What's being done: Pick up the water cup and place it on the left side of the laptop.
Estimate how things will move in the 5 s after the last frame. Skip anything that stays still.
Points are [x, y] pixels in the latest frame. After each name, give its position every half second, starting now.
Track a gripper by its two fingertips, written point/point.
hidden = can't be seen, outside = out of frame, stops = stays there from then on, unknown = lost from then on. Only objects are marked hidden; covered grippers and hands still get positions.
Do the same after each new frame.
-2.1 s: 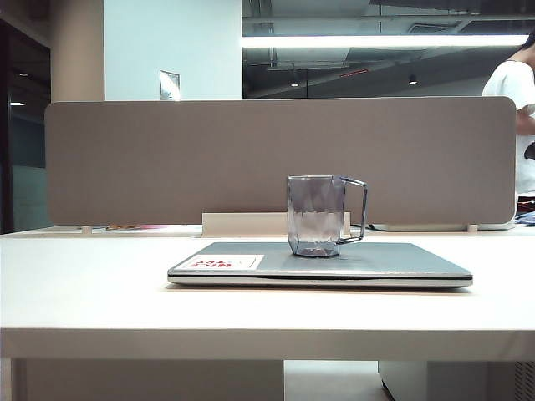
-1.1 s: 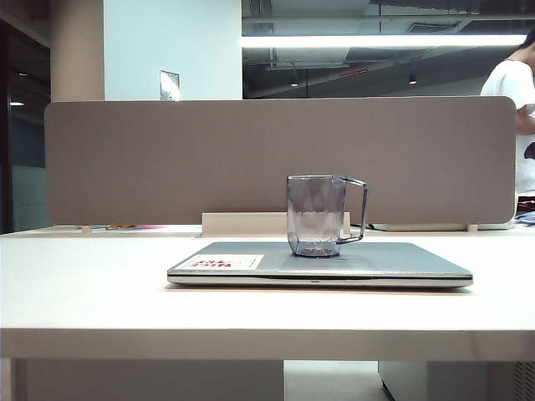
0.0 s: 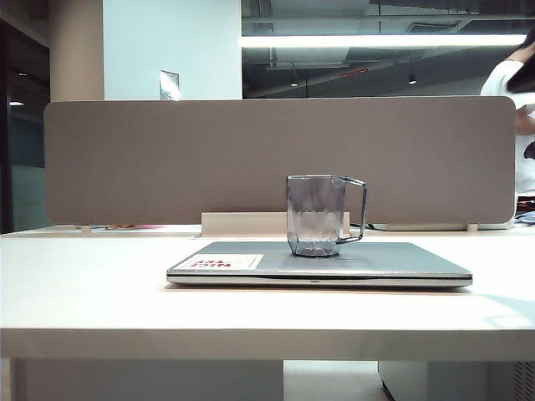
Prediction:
clear glass cup with handle: [321, 216] [321, 216] [321, 216] [321, 216] [316, 216] [303, 216] [293, 217] [293, 217] [293, 217] [292, 217] [287, 217]
robot's left gripper: outside outside outside [71, 66]/[74, 65] [108, 89]/[111, 88] [105, 94]/[108, 92] [104, 97]/[106, 95] [103, 99]/[106, 97] [100, 104]/[103, 103] [99, 105]/[102, 104] [97, 106]/[100, 105]
robot's right gripper: [513, 84]/[513, 84] [435, 146]/[435, 146] [394, 173]/[394, 173] [379, 190]/[379, 190] [362, 198]/[362, 198] [328, 212]/[328, 212] [292, 220]/[292, 220] [289, 217]/[289, 217] [303, 237]/[303, 237] [294, 239]/[294, 239] [264, 224]/[264, 224]

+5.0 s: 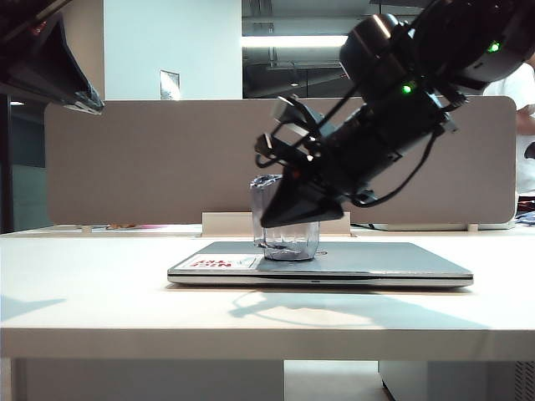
clear glass cup with handle: [287, 217] [287, 217] [287, 217] [287, 217] [287, 217] [293, 216] [289, 217] [283, 217] [283, 218] [260, 200] [196, 177]
robot's left gripper: [97, 106]/[100, 105] [95, 110]/[98, 108] [180, 136]/[183, 135] [246, 195]/[261, 193] [247, 204]/[283, 198] [254, 210]/[290, 206] [226, 210]/[260, 207] [223, 210]/[245, 206] [240, 212]/[250, 210] [239, 205]/[243, 205] [146, 162]/[150, 162]
robot's right gripper: [264, 224]/[264, 224] [265, 230]/[265, 230] [306, 133]/[306, 133] [353, 76]/[353, 76] [354, 69]/[354, 69] [349, 67]/[349, 67] [349, 67]/[349, 67] [349, 67]/[349, 67] [349, 67]/[349, 67] [349, 67]/[349, 67] [377, 72]/[377, 72]

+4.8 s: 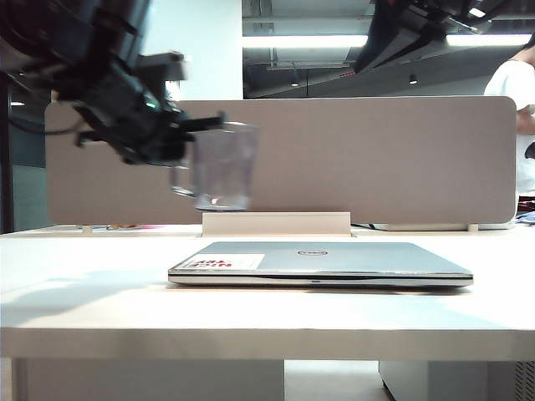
clear glass cup with handle: [220, 166] [155, 196] [137, 211] [133, 233] [134, 234] stops
robot's left gripper: [188, 165]/[192, 164] [119, 189]/[123, 189] [93, 201]/[98, 201] [96, 228]/[100, 228] [96, 234]/[100, 234] [88, 250]/[105, 250] [81, 233]/[102, 233] [71, 230]/[92, 232] [54, 213]/[76, 214] [43, 199]/[63, 200] [22, 178]/[42, 178]
robot's right gripper: [357, 70]/[357, 70] [441, 74]/[441, 74] [515, 66]/[515, 66] [528, 70]/[528, 70] [533, 60]/[533, 60] outside outside outside outside outside outside

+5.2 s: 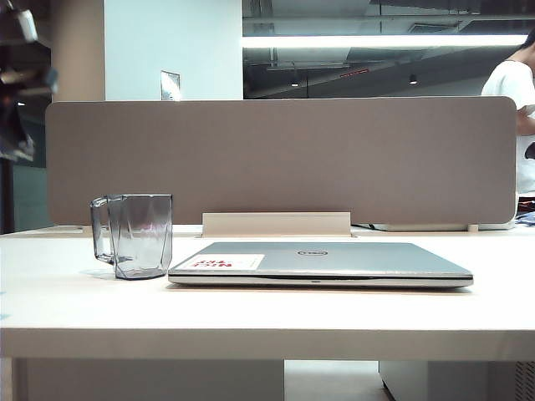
robot's left gripper: [16, 154]/[31, 153] outside/[10, 102] outside outside outside outside outside outside outside stops

